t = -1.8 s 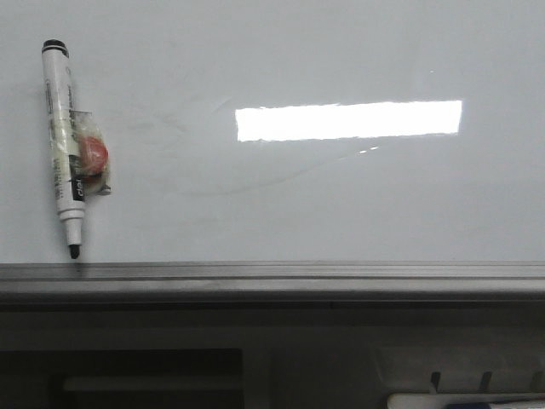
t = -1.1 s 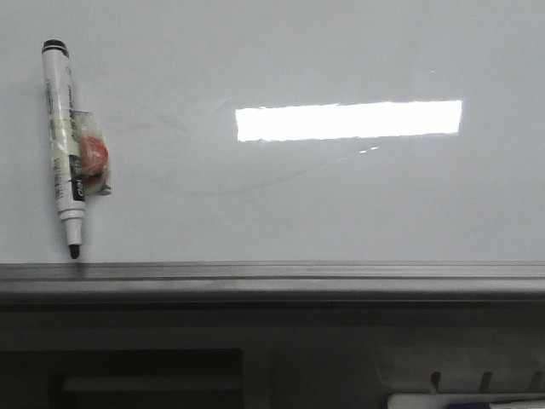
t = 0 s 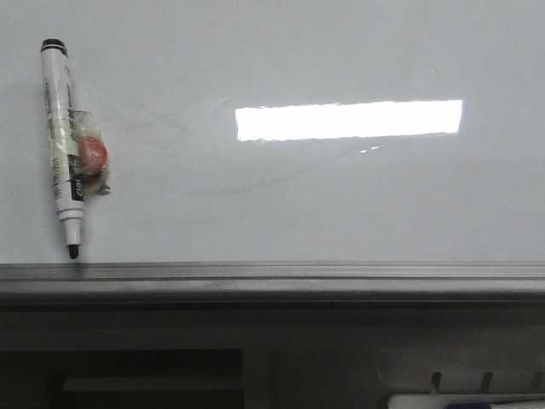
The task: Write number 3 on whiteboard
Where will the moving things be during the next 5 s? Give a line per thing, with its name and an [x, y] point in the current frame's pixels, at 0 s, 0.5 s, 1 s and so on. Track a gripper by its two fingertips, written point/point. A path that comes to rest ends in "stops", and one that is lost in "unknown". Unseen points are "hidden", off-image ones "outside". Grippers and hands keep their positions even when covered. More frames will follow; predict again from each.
white marker with taped red magnet: [67, 148] [67, 148] [67, 148] [67, 148] [68, 148] [69, 148] [85, 148] [107, 159] [141, 153] [173, 145] [182, 157]
left gripper: outside outside outside [13, 53]/[4, 34] [54, 113]/[22, 100] [95, 174]/[40, 166] [111, 209]/[62, 183] [109, 235]/[77, 208] [124, 234]/[99, 203] [146, 227]/[126, 183] [156, 239]/[139, 183]
right gripper: outside outside outside outside outside outside outside outside outside [316, 212]/[338, 151] [195, 182]/[221, 144]

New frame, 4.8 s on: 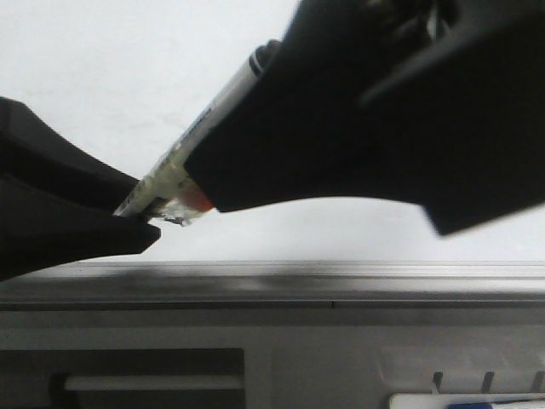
white marker with taped red magnet: [184, 154] [180, 160] [176, 167] [197, 110] [226, 5] [222, 24] [239, 48] [250, 84] [218, 127] [238, 98] [212, 97]
left gripper: [156, 236]/[139, 193] [157, 243]/[139, 169] [158, 249]/[139, 145] [118, 174]/[93, 78] [17, 36]/[0, 7] [10, 26]/[0, 3] [10, 27]/[0, 3] [10, 27]/[0, 3] [19, 32]/[3, 3] [84, 74]/[47, 20] [171, 163]/[138, 98]
right gripper: [199, 186]/[226, 145] [189, 177]/[214, 143] [178, 169]/[203, 140] [186, 135]/[207, 112] outside [229, 11]/[236, 2] [248, 25]/[256, 15] [255, 58]/[264, 44] [219, 106]/[230, 87] [246, 73]/[254, 53] [217, 71]/[228, 50]

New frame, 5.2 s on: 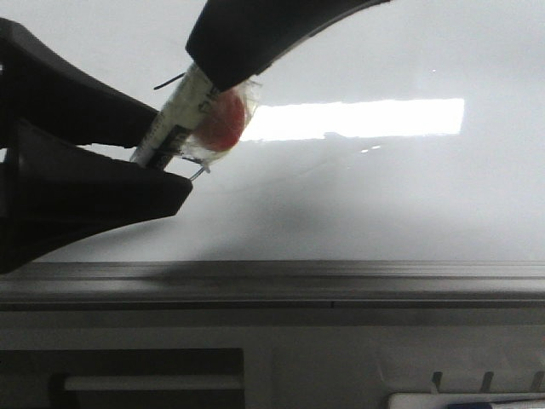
white marker with taped red magnet: [198, 97] [198, 95] [141, 98] [83, 100] [56, 104] [55, 107] stops
left gripper: [186, 195]/[156, 128] [179, 181]/[152, 141] [140, 173]/[107, 119] [101, 166]/[63, 97] [81, 166]/[39, 91] [93, 162]/[32, 89] outside outside outside outside outside

